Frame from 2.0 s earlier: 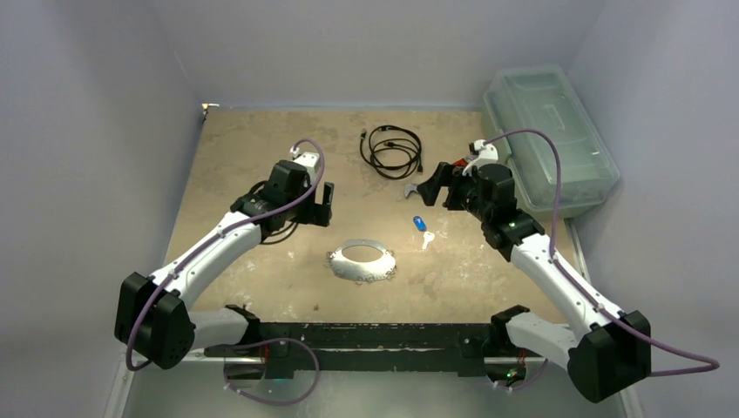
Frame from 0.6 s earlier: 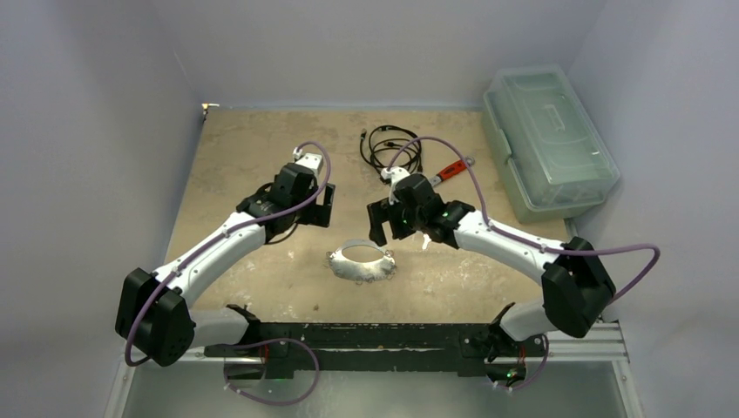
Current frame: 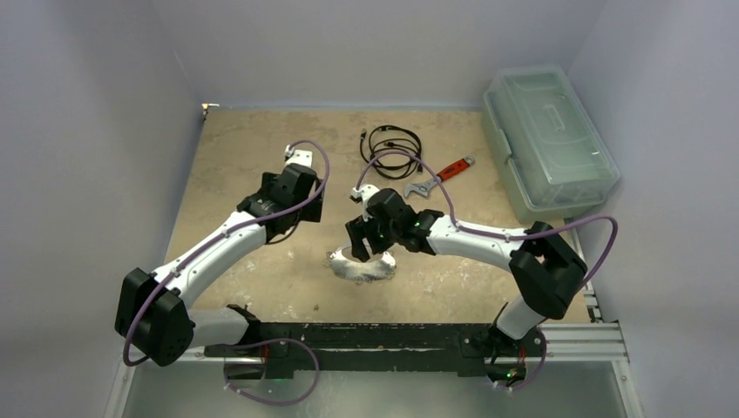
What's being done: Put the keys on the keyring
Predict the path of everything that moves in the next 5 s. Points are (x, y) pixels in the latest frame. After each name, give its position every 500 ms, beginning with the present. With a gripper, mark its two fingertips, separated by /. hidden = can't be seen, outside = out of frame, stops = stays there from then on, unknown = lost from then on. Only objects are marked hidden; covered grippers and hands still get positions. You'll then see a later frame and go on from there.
large metal keyring plate: (361, 261) (361, 261) (361, 261) (361, 261) (361, 261) (361, 261) (361, 261) (358, 255) (354, 247) (351, 251) (371, 249)
robot's left gripper: (275, 203)/(310, 208) (272, 203)/(307, 208) (275, 204)/(308, 208) (278, 205)/(310, 209) (281, 206)/(312, 210) (283, 206)/(313, 211) (284, 206)/(313, 210) (283, 205)/(313, 210) (293, 191)/(323, 196) (310, 181)/(338, 188) (320, 168)/(348, 177)
robot's right gripper: (353, 253)/(373, 240) (346, 265)/(361, 257) (347, 276)/(360, 271) (349, 280)/(358, 277) (350, 279)/(357, 278) (354, 279)/(359, 278) (357, 278)/(358, 278) (358, 267)/(358, 267) (362, 251)/(362, 251) (360, 237)/(360, 236) (370, 232)/(371, 232)

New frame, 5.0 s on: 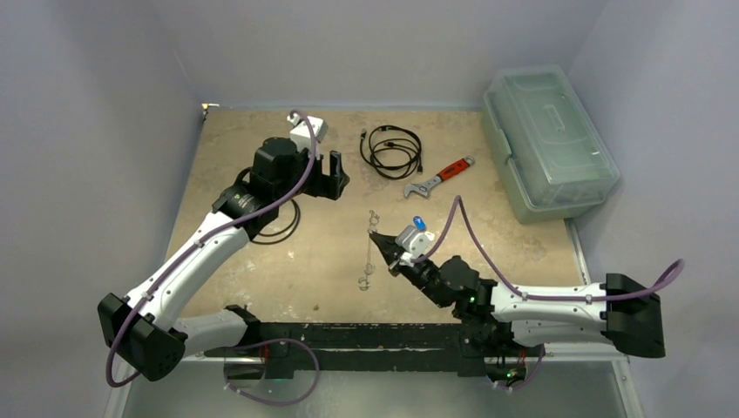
large metal keyring plate: (369, 251) (386, 230) (390, 217) (388, 225) (395, 239) stops
robot's left gripper: (319, 169)/(348, 178) (335, 154)/(360, 167) (352, 140)/(374, 158) (378, 181)/(380, 204) (383, 206)/(381, 218) (387, 213)/(386, 220) (390, 215)/(389, 221) (392, 209)/(390, 222) (393, 210)/(392, 219) (392, 214)/(392, 215) (391, 216)/(391, 217)
robot's right gripper: (370, 233)/(371, 232) (385, 211)/(385, 211) (390, 201)/(391, 201) (393, 212)/(393, 212) (395, 219)/(395, 219) (396, 219)/(396, 219) (395, 218)/(395, 218) (394, 219)/(394, 218) (393, 219)/(393, 219) (392, 217)/(392, 217) (392, 221)/(393, 210)

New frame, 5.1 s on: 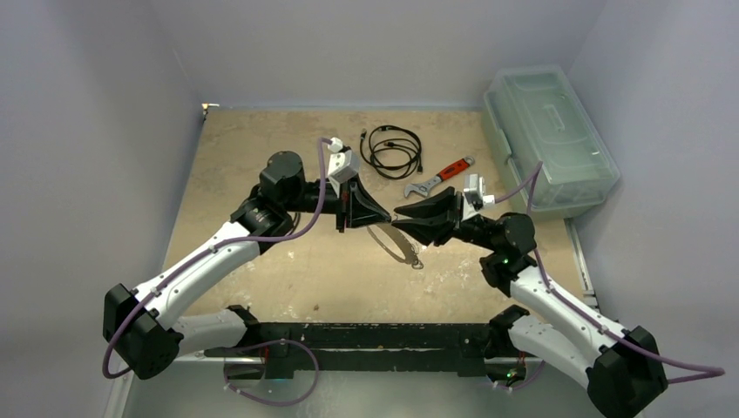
robot's left gripper: (391, 216)/(391, 217) (390, 213)/(390, 214) (391, 216)/(391, 217) (390, 215)/(391, 216) (391, 216)/(391, 218) (391, 216)/(391, 217) (390, 216)/(391, 217) (391, 216)/(391, 217) (391, 217)/(391, 218) (388, 206)/(393, 224) (384, 200)/(388, 214)

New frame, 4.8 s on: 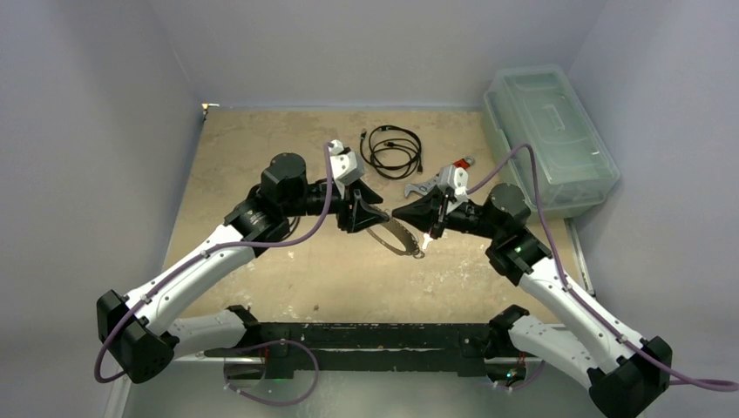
robot's left gripper: (385, 201)/(389, 216) (383, 196)/(389, 215) (381, 197)/(384, 209) (387, 199)/(389, 212) (389, 202)/(391, 215) (388, 196)/(391, 216) (367, 169)/(383, 190) (366, 195)/(373, 220) (384, 210)/(384, 224) (391, 212)/(391, 223) (393, 217)/(393, 223)
robot's right gripper: (392, 212)/(392, 212) (396, 206)/(396, 205) (400, 204)/(400, 203) (400, 205)/(400, 205) (395, 207)/(395, 207) (393, 209)/(393, 208) (399, 195)/(399, 195) (398, 203)/(398, 203) (393, 218)/(393, 218) stops

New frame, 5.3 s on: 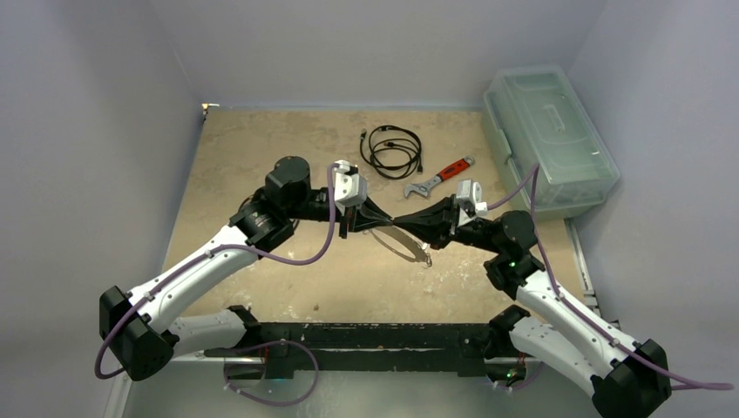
large metal keyring plate: (398, 241) (393, 229) (390, 224) (387, 223) (384, 224) (384, 225) (383, 224) stops
robot's left gripper: (393, 220)/(393, 221) (390, 209)/(390, 210) (389, 205)/(390, 206) (389, 202)/(390, 203) (389, 202)/(390, 203) (389, 201)/(389, 202) (386, 196)/(387, 197) (382, 195)/(383, 196) (382, 194)/(382, 195) (379, 198)/(380, 199) (380, 202)/(380, 203)
robot's right gripper: (393, 221)/(393, 220) (396, 230)/(406, 202) (394, 223)/(407, 198) (389, 217)/(395, 205) (384, 220)/(388, 210) (384, 214)/(384, 214) (381, 210)/(381, 210) (378, 207)/(378, 207) (377, 206)/(377, 206) (380, 206)/(381, 205) (378, 217)/(389, 202)

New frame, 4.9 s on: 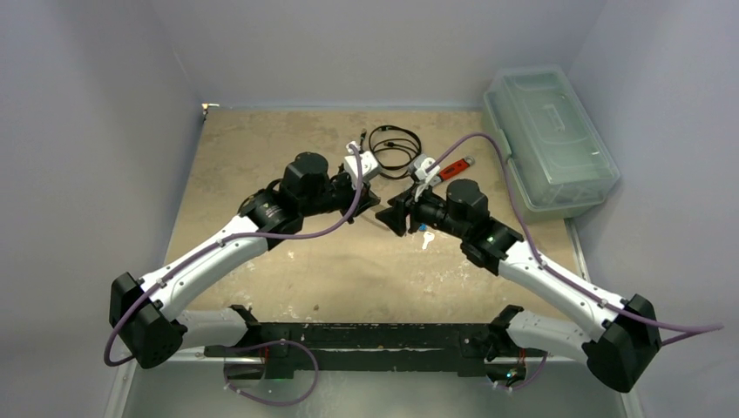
large metal keyring plate: (381, 216) (377, 233) (376, 245) (377, 248) (381, 250) (384, 251) (384, 252) (384, 251) (380, 251) (381, 248) (384, 246)
robot's left gripper: (379, 199)/(380, 200) (382, 212)/(382, 213) (383, 228)/(383, 229) (384, 231)/(384, 233) (385, 231)/(385, 233) (384, 233)/(384, 235) (385, 234)/(385, 236) (386, 235)/(386, 237) (386, 235)/(386, 237) (387, 215)/(387, 251) (366, 194)/(374, 232)
robot's right gripper: (376, 214)/(387, 202) (387, 228)/(395, 210) (388, 233)/(391, 221) (385, 235)/(387, 226) (384, 237)/(386, 227) (384, 236)/(385, 229) (386, 237)/(387, 230) (385, 238)/(386, 231) (384, 236)/(385, 235) (383, 239)/(383, 239) (387, 230)/(387, 229)

